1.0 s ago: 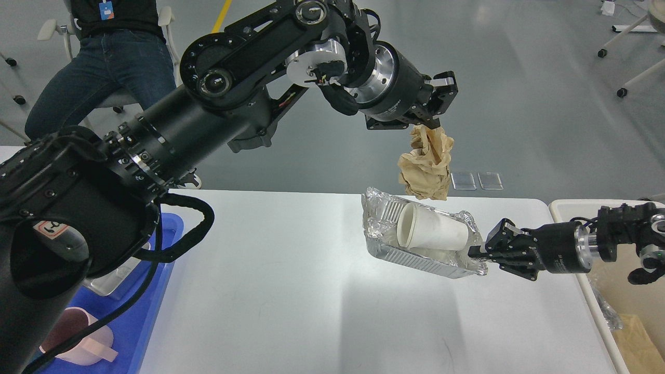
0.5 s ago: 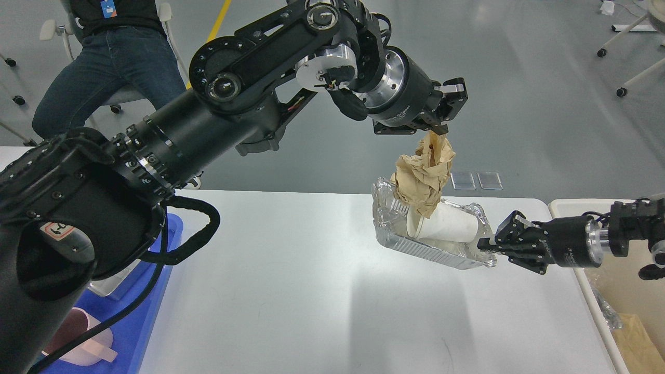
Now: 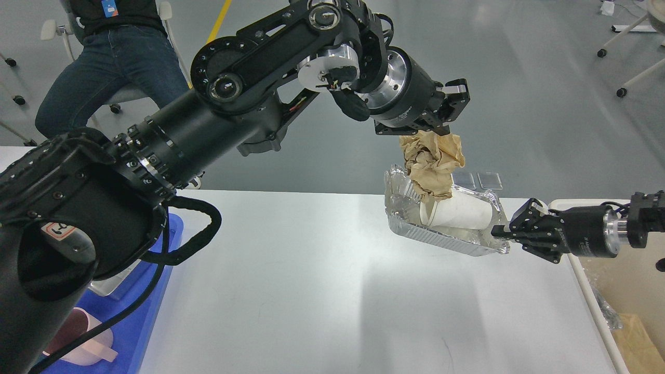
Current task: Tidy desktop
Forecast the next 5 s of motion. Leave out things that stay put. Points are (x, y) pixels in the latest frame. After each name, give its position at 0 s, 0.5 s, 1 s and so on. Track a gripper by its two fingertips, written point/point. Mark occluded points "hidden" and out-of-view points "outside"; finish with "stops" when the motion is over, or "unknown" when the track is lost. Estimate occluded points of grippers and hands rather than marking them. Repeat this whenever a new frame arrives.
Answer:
crumpled brown paper: (431, 163) (433, 162) (421, 185) (420, 188) (426, 172) (430, 160) (428, 160) (439, 148) (452, 137) (520, 115) (614, 141)
aluminium foil tray: (446, 214) (453, 210) (452, 212) (457, 207) (462, 194) (465, 187) (465, 184) (477, 176) (489, 167) (557, 149) (635, 174)
white paper cup: (457, 211) (464, 205) (465, 205) (472, 199) (478, 186) (481, 180) (482, 177) (494, 170) (505, 160) (574, 144) (644, 169)
robot's left gripper: (444, 129)/(444, 129) (448, 122)/(448, 122) (446, 128)/(441, 130) (445, 111)/(398, 130) (362, 77)/(322, 108) (317, 101)/(289, 139) (286, 55)/(301, 104) (214, 87)/(254, 105) (214, 113)/(253, 124) (200, 113)/(239, 128) (187, 113)/(226, 129)
robot's right gripper: (489, 228)/(489, 228) (495, 225)/(495, 225) (497, 220)/(497, 220) (503, 219)/(503, 219) (510, 201)/(510, 201) (511, 199)/(511, 199) (510, 196)/(510, 196) (523, 188)/(523, 188) (528, 184)/(528, 184) (595, 166)/(595, 166) outside

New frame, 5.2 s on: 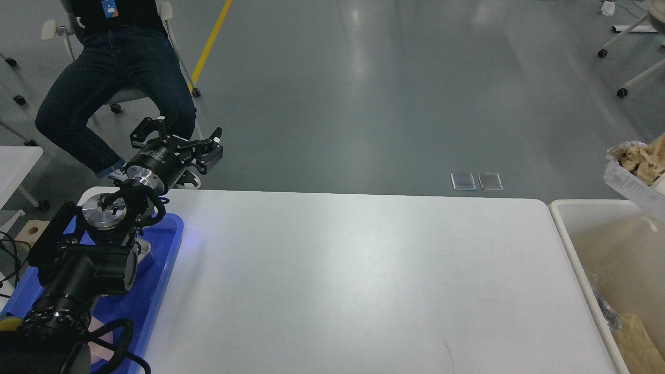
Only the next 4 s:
crumpled brown paper: (646, 160) (661, 221) (661, 245) (654, 260) (629, 275) (605, 290) (599, 291) hidden hidden
aluminium foil tray: (659, 191) (663, 236) (663, 259) (659, 276) (643, 298) (628, 320) (625, 325) hidden hidden
white paper cup: (664, 185) hidden hidden hidden hidden (619, 326) (619, 325) hidden hidden
robot's left gripper: (182, 113)/(221, 129) (157, 114)/(198, 131) (155, 114)/(196, 131) (146, 113)/(187, 131) (144, 116)/(185, 134) (125, 98)/(168, 117) (116, 70)/(162, 91) (168, 95)/(210, 112) (207, 121)/(246, 139)
robot's right gripper: outside outside outside outside outside outside (601, 53)/(560, 94) (516, 89)/(472, 108) (488, 102)/(445, 118)

